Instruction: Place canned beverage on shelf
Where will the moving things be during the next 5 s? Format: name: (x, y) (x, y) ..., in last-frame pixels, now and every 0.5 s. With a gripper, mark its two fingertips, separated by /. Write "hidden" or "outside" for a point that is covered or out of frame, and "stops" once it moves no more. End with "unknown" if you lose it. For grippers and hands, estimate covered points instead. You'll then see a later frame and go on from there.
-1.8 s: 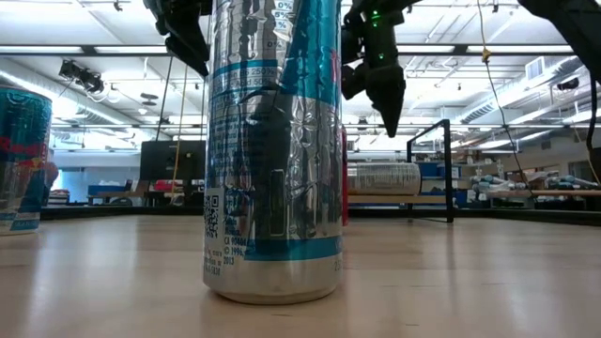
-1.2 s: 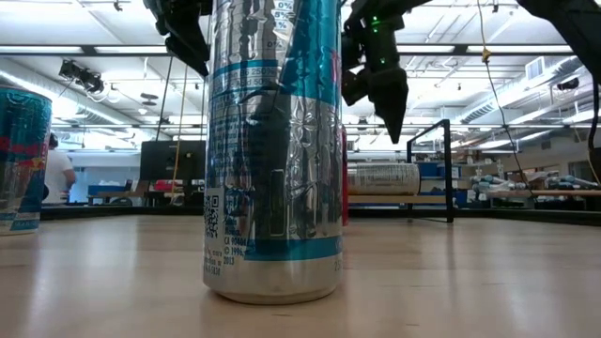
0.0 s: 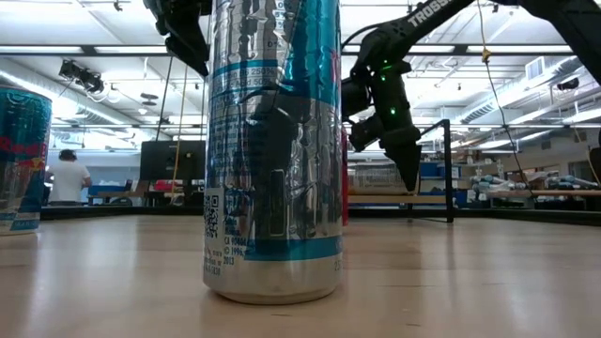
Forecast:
silver-white beverage can: (377, 179) (370, 136) (364, 93) (364, 80) stops
robot's left gripper: (207, 74)/(209, 60) (210, 73)/(212, 59) (221, 75)/(223, 61) (251, 82)/(250, 65) (247, 93)/(248, 76) (262, 85)/(266, 70) (270, 78)/(277, 65) (272, 78)/(282, 66) (291, 78)/(295, 60) (295, 92)/(299, 69) (304, 82)/(310, 60)
robot's right gripper: (412, 188)/(410, 186) (437, 160)/(431, 158) (399, 105)/(394, 106) (401, 91)/(395, 96) stops

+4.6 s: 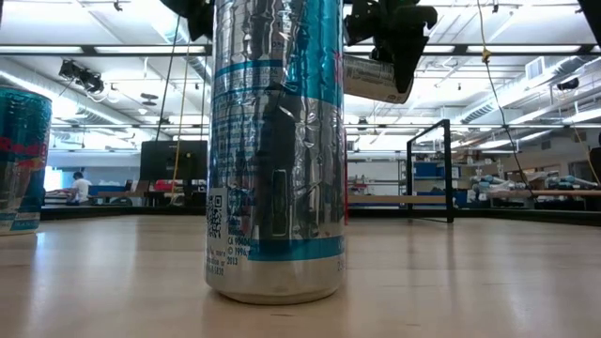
silver-white beverage can: (364, 78) (365, 77) (367, 75) (368, 73) (369, 71) (370, 71) (369, 73) (367, 74) (366, 75) (363, 71) (360, 66)
robot's left gripper: (295, 92)/(299, 69) (306, 80)/(311, 59) (307, 76)/(309, 53) (304, 59)/(303, 31) (318, 56)/(315, 27) (328, 75)/(327, 46) (327, 78)/(327, 54) (324, 82)/(325, 60) (323, 81)/(322, 57) (322, 74)/(320, 50) (322, 73)/(320, 49)
robot's right gripper: (403, 92)/(394, 98) (403, 91)/(394, 98) (405, 88)/(395, 98) (406, 80)/(396, 95) (406, 81)/(396, 95) (408, 81)/(398, 95) (407, 82)/(396, 95) (406, 83)/(394, 96) (405, 84)/(393, 97) (404, 75)/(394, 87) (401, 71)/(391, 83)

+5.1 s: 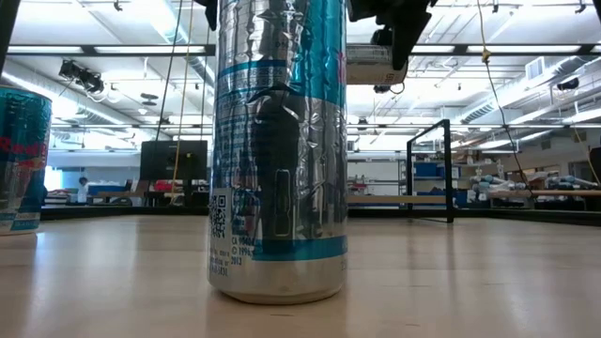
silver-white beverage can: (360, 65) (353, 64) (352, 62) (357, 48) (358, 35) (358, 35) (357, 40) (356, 43) (360, 39) (369, 36) (359, 24)
robot's left gripper: (323, 72)/(321, 47) (316, 78)/(314, 53) (317, 78)/(315, 53) (320, 74)/(320, 50) (321, 58)/(319, 34) (321, 56)/(320, 32) (320, 61)/(318, 39) (318, 66)/(319, 46) (321, 64)/(323, 47) (340, 61)/(344, 43) (337, 58)/(342, 42)
robot's right gripper: (395, 72)/(386, 83) (378, 64)/(370, 74) (377, 61)/(369, 73) (386, 52)/(377, 64) (387, 32)/(380, 47) (387, 24)/(379, 44) (387, 25)/(375, 45) (388, 22)/(376, 43) outside/(374, 1) outside/(382, 2) outside

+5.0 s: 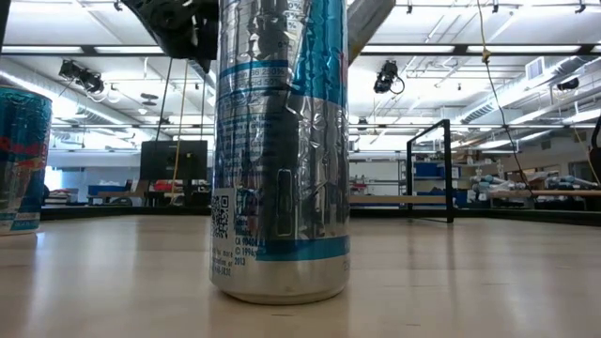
silver-white beverage can: (359, 24) (353, 23) (351, 27) (350, 27) (350, 26) (349, 24) (351, 29) (358, 51) (355, 95) (352, 139) (348, 150)
robot's left gripper: (337, 58)/(342, 42) (332, 63)/(342, 51) (327, 60)/(340, 54) (326, 63)/(340, 60) (325, 62)/(339, 60) (325, 62)/(339, 59) (323, 62)/(341, 59) (316, 55)/(332, 50) (287, 29)/(289, 7) (281, 39)/(283, 18) (281, 41)/(282, 21)
robot's right gripper: outside outside/(371, 2) outside/(379, 20) outside/(378, 22) outside/(374, 29) (352, 7)/(368, 31) (355, 12)/(367, 33) (365, 23)/(373, 40) (360, 70)/(359, 79) (357, 125)/(354, 128) (349, 126)/(347, 132)

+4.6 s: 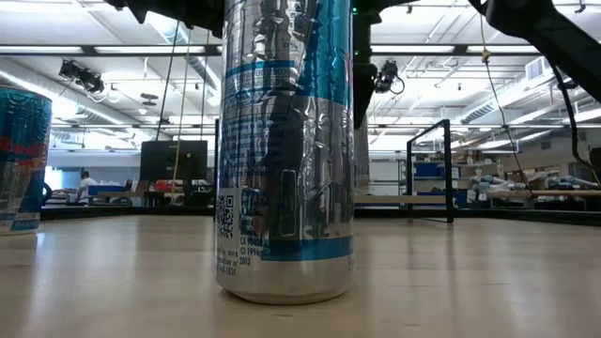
silver-white beverage can: (351, 148) (348, 151) (346, 152) (346, 152) (346, 152) (346, 152) (346, 152) (346, 152) (346, 152) (343, 152) (339, 152)
robot's right gripper: (357, 126)/(355, 130) (351, 128)/(348, 133) (351, 128)/(351, 134) (352, 126)/(350, 133) (353, 126)/(350, 133) (354, 122)/(352, 128) (354, 112)/(360, 121) (338, 110)/(354, 120) (342, 111)/(357, 119) (342, 113)/(355, 121) (334, 114)/(340, 120)

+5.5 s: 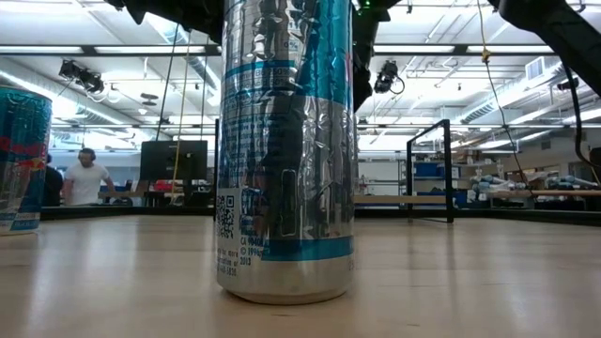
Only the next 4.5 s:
robot's right gripper: (341, 120)/(348, 127) (340, 120)/(349, 129) (330, 118)/(339, 129) (316, 115)/(322, 125) (316, 116)/(322, 125) (322, 114)/(329, 123) (319, 108)/(328, 122) (317, 110)/(323, 122) (319, 113)/(325, 125) (318, 104)/(328, 118)

